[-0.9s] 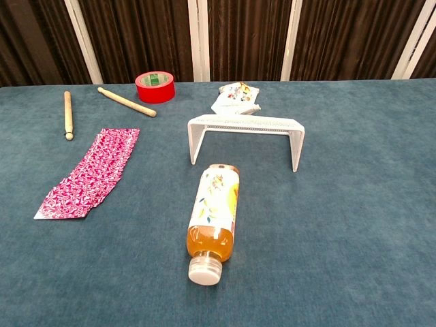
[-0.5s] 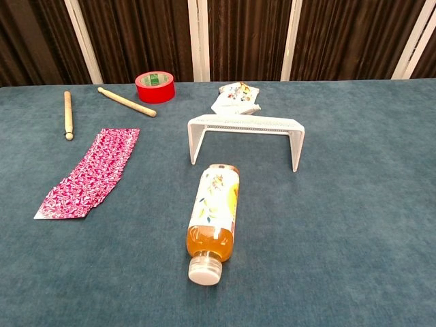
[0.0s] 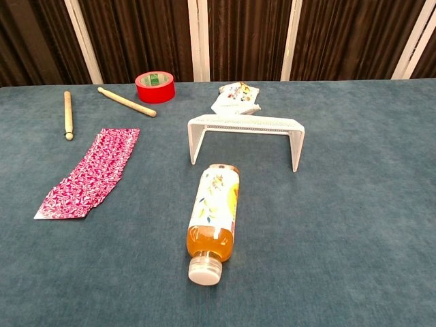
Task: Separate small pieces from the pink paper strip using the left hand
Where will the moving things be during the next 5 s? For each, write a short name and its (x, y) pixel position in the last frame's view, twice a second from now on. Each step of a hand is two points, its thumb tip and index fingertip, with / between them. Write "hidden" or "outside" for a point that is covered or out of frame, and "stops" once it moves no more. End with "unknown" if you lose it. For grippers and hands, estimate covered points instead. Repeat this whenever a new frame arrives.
pink patterned card: (66, 204) (66, 204) (66, 204) (66, 204) (72, 206) (69, 215) (58, 246) (51, 265) stops
left robot hand: outside outside (0, 219)/(32, 183) (16, 222)/(59, 193) (33, 228)/(73, 201) (27, 242)/(71, 210) (10, 272)/(59, 238) (0, 260)/(49, 227) (7, 213)/(51, 185) (24, 215)/(65, 191) (28, 223)/(68, 199)

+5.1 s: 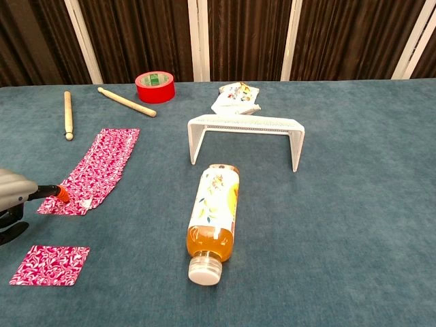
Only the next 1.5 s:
pink patterned card: (67, 201) (31, 204) (5, 205) (0, 205)
left robot hand: (29, 224)/(68, 201) (0, 228)/(33, 203) outside outside

